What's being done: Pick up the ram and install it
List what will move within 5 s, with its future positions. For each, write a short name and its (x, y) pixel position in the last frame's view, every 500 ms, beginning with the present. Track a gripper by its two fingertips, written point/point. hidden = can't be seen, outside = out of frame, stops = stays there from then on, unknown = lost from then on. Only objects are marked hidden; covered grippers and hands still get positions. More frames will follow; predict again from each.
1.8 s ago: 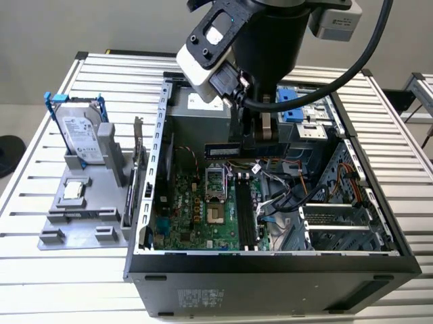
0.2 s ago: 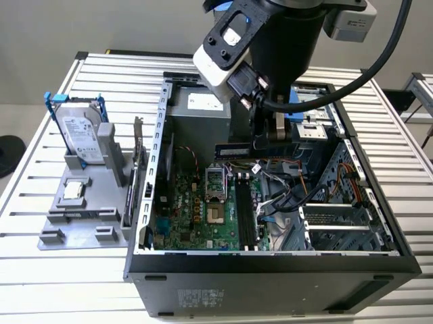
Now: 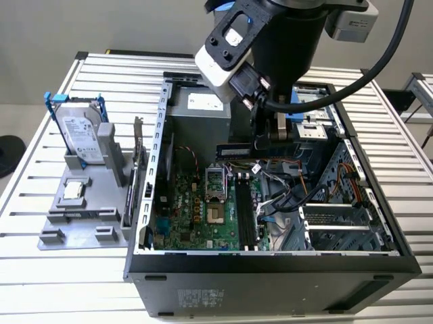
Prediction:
RAM stick: (258, 151) (262, 151) (265, 151) (268, 151) (270, 151) (271, 151) (273, 150) (273, 149) (272, 149) (272, 148) (270, 143)
black robot gripper: (260, 154)/(260, 148) (264, 154)/(264, 148) (268, 154)/(267, 148) (271, 154)/(270, 148) (272, 154)/(272, 148) (274, 154)/(273, 148) (275, 153)/(274, 148) (275, 153)/(274, 147) (274, 152)/(274, 147) (274, 151)/(273, 146) (271, 147)/(271, 141)

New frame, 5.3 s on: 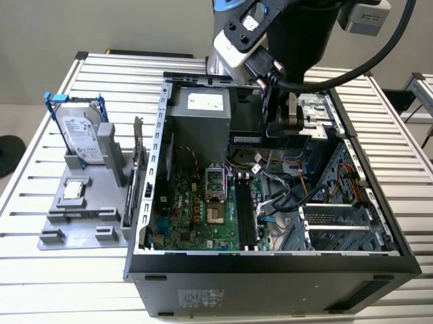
RAM stick: (269, 140) (267, 135) (265, 127) (264, 118) (262, 109) (260, 104) stops
black robot gripper: (270, 144)/(269, 138) (268, 138)/(267, 133) (266, 131)/(265, 126) (264, 122)/(263, 116) (262, 114)/(261, 108) (260, 109)/(260, 103) stops

